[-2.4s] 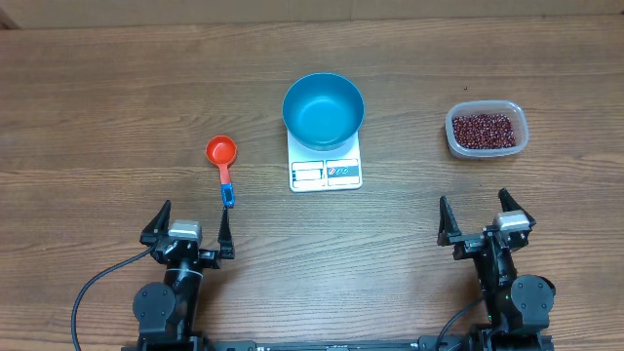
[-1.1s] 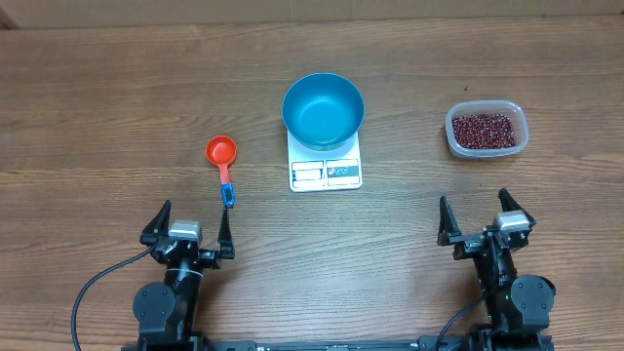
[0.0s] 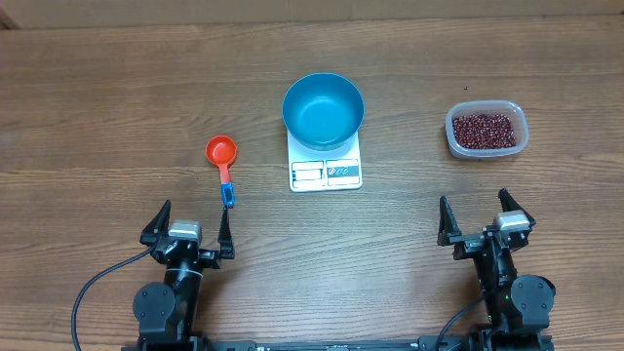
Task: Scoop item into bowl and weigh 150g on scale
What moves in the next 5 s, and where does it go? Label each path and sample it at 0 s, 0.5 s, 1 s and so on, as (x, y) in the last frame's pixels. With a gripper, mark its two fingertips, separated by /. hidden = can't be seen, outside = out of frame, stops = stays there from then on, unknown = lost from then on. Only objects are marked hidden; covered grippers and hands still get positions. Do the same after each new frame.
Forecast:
robot's left gripper: (172, 202)/(225, 208) (172, 202)/(225, 207) (170, 204)/(224, 209) (158, 206)/(216, 212) (154, 183)/(213, 188) (154, 158)/(210, 159) (168, 150)/(217, 149) (177, 162)/(222, 161) (183, 161)/(226, 160) (182, 148)/(225, 147) (181, 148)/(224, 148)

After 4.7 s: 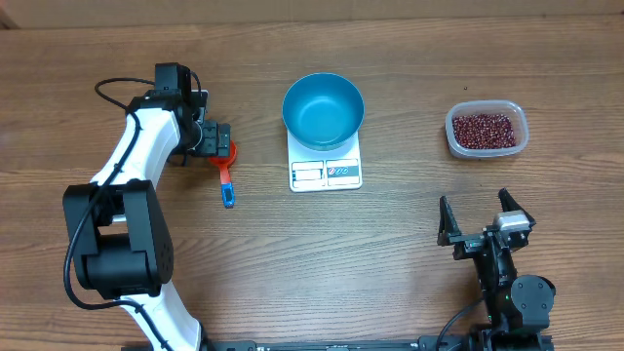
red scoop with blue handle: (223, 166) (223, 166) (224, 167) (225, 171) (225, 171) (223, 171) (220, 173) (221, 169) (230, 156) (239, 145) (239, 146)
robot's left gripper: (182, 148)/(225, 147) (182, 151)/(225, 151) (183, 157)/(225, 157) (184, 163)/(227, 162) (188, 163)/(223, 162) (199, 162)/(211, 162) (205, 161)/(205, 161) (208, 167)/(209, 167) (218, 137)/(219, 137) (224, 136)/(224, 136) (224, 137)/(224, 137)

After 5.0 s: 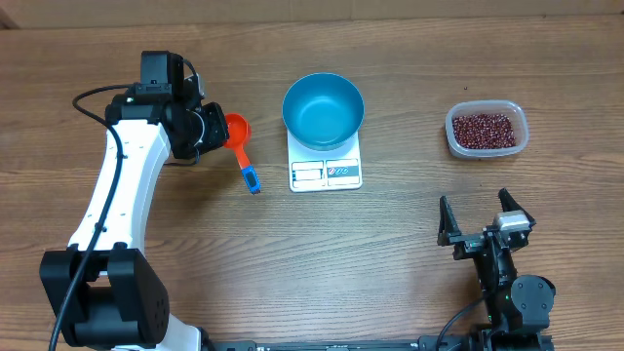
red scoop with blue handle: (239, 146) (239, 142) (246, 135) (284, 132) (319, 141) (328, 135) (338, 127) (352, 131) (358, 136) (364, 143) (359, 146)
robot's left gripper: (224, 137)/(224, 137) (224, 133)/(224, 133) (227, 128)/(228, 128) (271, 124)/(272, 124) (306, 139)/(306, 139) (308, 138)/(308, 138) (319, 134)/(319, 133) (337, 143)/(337, 143) (337, 145)/(337, 145) (343, 153)/(343, 152) (336, 153)/(336, 153)
robot's right gripper: (445, 199)/(499, 191) (445, 199)/(499, 191) (445, 199)/(499, 191) (445, 199)/(499, 191) (443, 199)/(496, 190) (448, 194)/(498, 184) (419, 139)/(456, 130) (388, 141)/(400, 156) (373, 156)/(382, 157) stops

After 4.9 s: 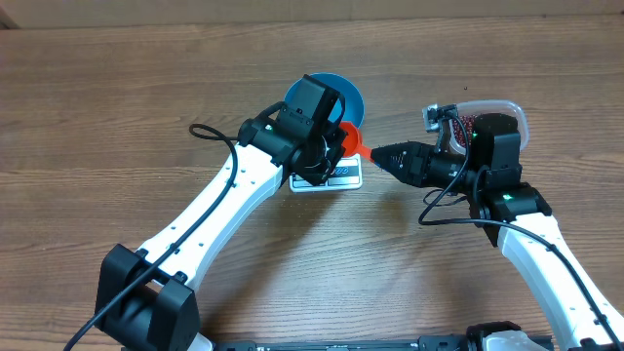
red scoop with blue handle: (360, 146) (357, 146) (357, 143) (359, 142) (362, 145) (392, 149) (433, 156) (457, 162) (482, 169) stops
robot's left gripper: (337, 153)/(337, 153) (334, 155)/(334, 155) (336, 156)/(336, 156) (339, 155)/(340, 155) (322, 169)/(343, 123) (284, 132)/(323, 103) (280, 129)/(324, 108) (272, 128)/(319, 122) (318, 149)/(318, 149) (330, 161)/(330, 161) (334, 162)/(334, 163)
robot's right gripper: (374, 154)/(379, 154) (375, 152)/(380, 152) (377, 144)/(382, 145) (380, 145)/(380, 145) (381, 147)/(381, 147) (397, 152)/(397, 152) (465, 166)/(465, 166) (487, 170)/(487, 170) stops

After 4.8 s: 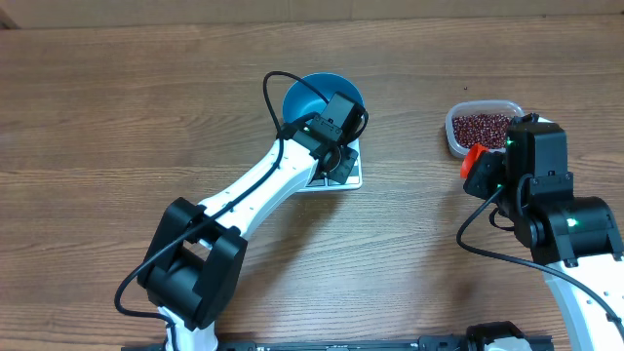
robot's left gripper: (333, 160)/(333, 160) (341, 166)/(341, 166) (336, 169)/(336, 169) (333, 167)/(333, 167) (332, 168)/(333, 168) (333, 168)/(333, 168) (333, 168)/(333, 168) (332, 170)/(332, 170) (333, 168)/(333, 168) (331, 170)/(332, 170) (306, 153)/(350, 173)

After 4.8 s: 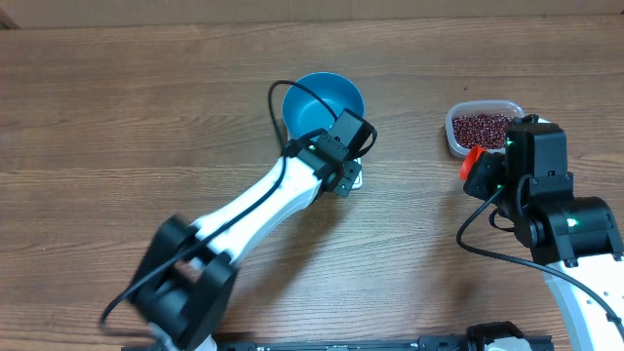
red scoop with blue handle: (484, 169) (484, 169) (484, 170) (484, 169) (492, 150) (515, 132) (514, 131) (499, 131) (494, 136) stops
robot's left gripper: (330, 165)/(337, 169) (293, 149)/(341, 169) (280, 145)/(330, 164) (264, 159)/(314, 177) stops
robot's right gripper: (485, 168)/(485, 168) (485, 168)/(485, 168) (485, 168)/(485, 168) (485, 168)/(485, 168) (489, 149)/(489, 150) (526, 129)/(526, 129) (510, 129)/(510, 129) (493, 135)/(494, 135) (491, 139)/(491, 139) (495, 141)/(495, 141) (488, 142)/(488, 142)

